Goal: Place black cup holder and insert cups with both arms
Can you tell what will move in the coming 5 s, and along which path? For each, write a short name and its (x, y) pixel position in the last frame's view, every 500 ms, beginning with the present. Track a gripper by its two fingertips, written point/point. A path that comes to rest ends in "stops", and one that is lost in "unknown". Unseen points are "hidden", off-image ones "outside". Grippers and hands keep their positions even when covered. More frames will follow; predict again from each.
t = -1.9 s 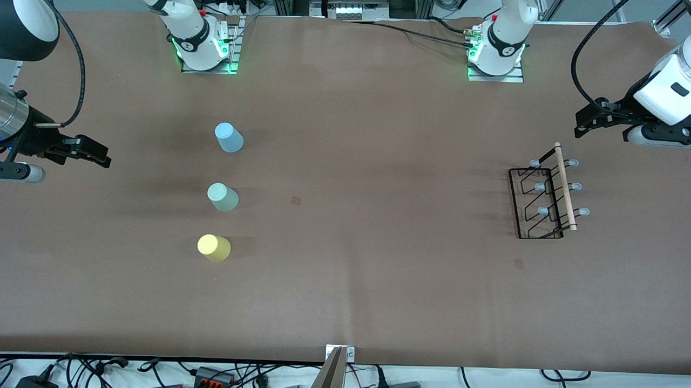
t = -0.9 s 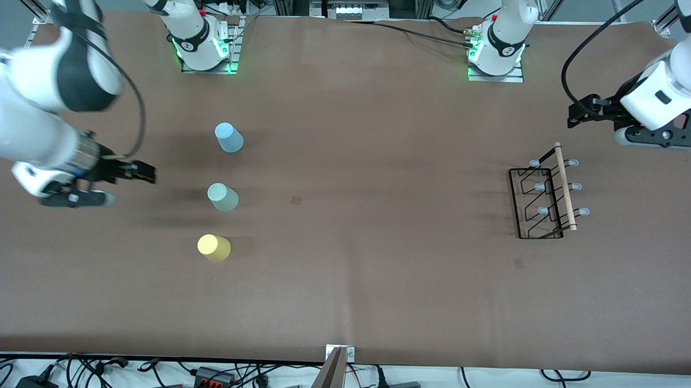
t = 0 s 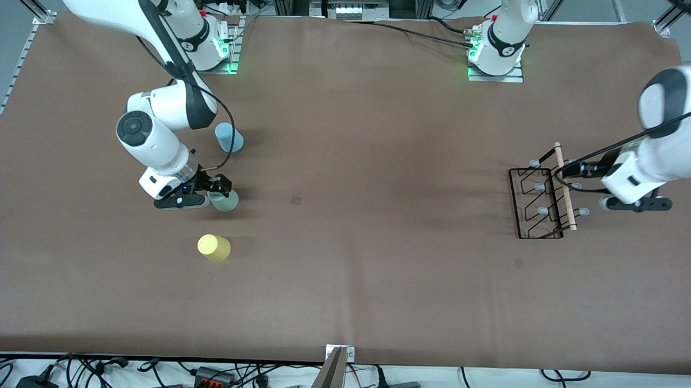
black wire cup holder with wooden handle: (546, 196) (546, 196) (546, 196) (546, 196) (551, 195) (538, 187) (446, 174) (382, 169) (358, 170) stops
pale green cup: (222, 196) (222, 196) (222, 196) (221, 198) (208, 190) (188, 172) (185, 172) (185, 172) (186, 172) (187, 173) (201, 169)
robot's left gripper: (564, 175)/(600, 175) (551, 192)/(585, 193) (553, 191)/(575, 192) (557, 190)/(566, 191) (562, 190)/(568, 190) (552, 181)/(559, 182) (452, 161)/(459, 162) (382, 154)/(388, 155) (356, 160)/(361, 160) (354, 160)/(360, 160) (359, 159)/(386, 160)
robot's right gripper: (196, 198)/(226, 195) (204, 199)/(232, 197) (206, 197)/(234, 194) (210, 196)/(230, 194) (195, 187)/(216, 186) (173, 166)/(197, 164) (169, 167)/(194, 165) (170, 168)/(194, 165) (171, 168)/(195, 166) (171, 168)/(195, 166) (178, 166)/(201, 164)

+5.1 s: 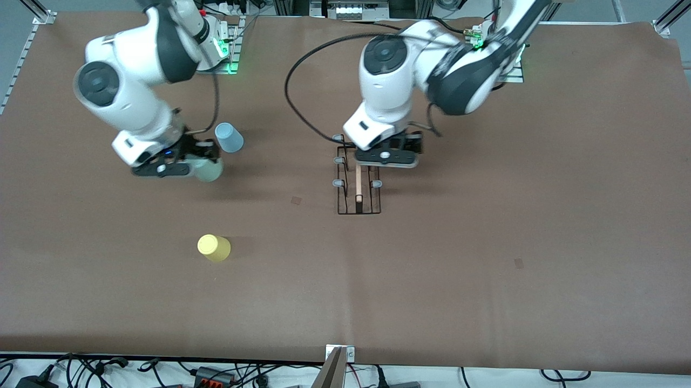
pale green cup: (205, 167) (296, 126) (324, 132) (336, 139) (340, 144) stops
yellow cup: (214, 248) (214, 248) (214, 248) (214, 248) (214, 248) (214, 248) (214, 248) (214, 248) (214, 248) (213, 248) (224, 237)
robot's left gripper: (371, 156)/(404, 158) (459, 157)/(500, 161) (535, 171)/(575, 173) (588, 176)/(632, 173) (587, 156)/(631, 152) (579, 142)/(622, 140) stops
robot's right gripper: (189, 161)/(213, 161) (287, 116)/(310, 120) (318, 124)/(339, 129) (326, 129)/(347, 133) (315, 134)/(345, 140) (213, 185)/(247, 186) (178, 229)/(210, 226) (192, 241)/(222, 237) (199, 246)/(223, 242) (199, 248)/(220, 245) (209, 234)/(232, 231)

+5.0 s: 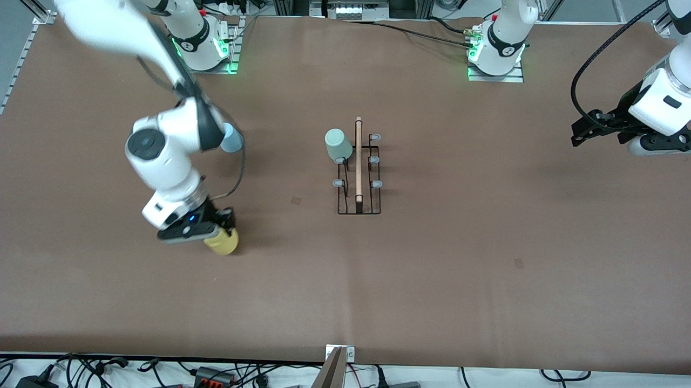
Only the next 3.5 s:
yellow cup: (220, 239) (305, 190) (324, 189) (341, 189) stops
robot's right gripper: (207, 237)/(230, 234) (292, 184)/(316, 185) (324, 173)/(346, 174) (320, 176)/(351, 179) (225, 186)/(262, 192) (82, 162)/(123, 169) (30, 142)/(74, 146) (23, 140)/(67, 143)

